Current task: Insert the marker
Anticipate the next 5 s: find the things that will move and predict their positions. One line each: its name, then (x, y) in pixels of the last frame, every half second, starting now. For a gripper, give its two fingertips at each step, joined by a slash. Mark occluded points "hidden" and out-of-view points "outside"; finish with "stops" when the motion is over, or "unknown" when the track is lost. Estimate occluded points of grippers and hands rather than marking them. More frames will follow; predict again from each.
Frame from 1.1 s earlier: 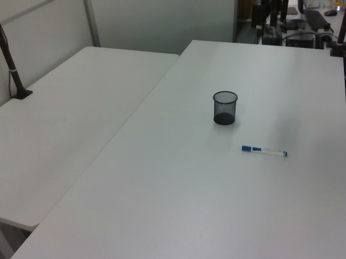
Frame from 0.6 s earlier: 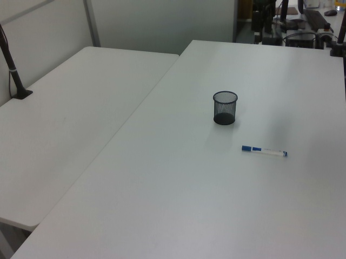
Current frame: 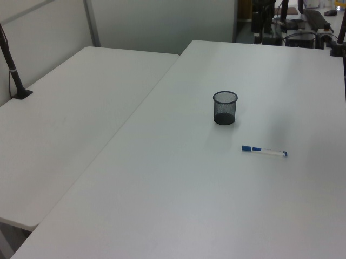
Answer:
blue and white marker: (264, 151) (264, 151) (264, 151) (264, 151) (264, 151) (264, 153) (260, 142) (247, 105) (225, 75) (213, 75) (211, 85)
gripper: (267, 34)/(258, 43) (266, 70)/(264, 81) (255, 107)/(255, 119) (243, 132)/(243, 143) (248, 147)/(247, 157) (250, 151)/(249, 155) (247, 147)/(247, 149) (237, 100)/(237, 103) (213, 60)/(211, 62) (203, 61)/(201, 63) (204, 76)/(202, 77)

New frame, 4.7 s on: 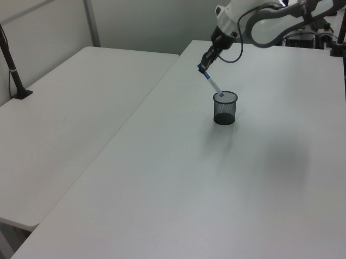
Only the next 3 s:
blue and white marker: (210, 80) (212, 89) (220, 97) (221, 101) (222, 104) stops
gripper: (203, 70)/(201, 71) (205, 79)/(203, 80) (207, 78)/(204, 80) (211, 71)/(203, 76) (233, 61)/(223, 68) (257, 46)/(246, 54) (260, 42)/(249, 51)

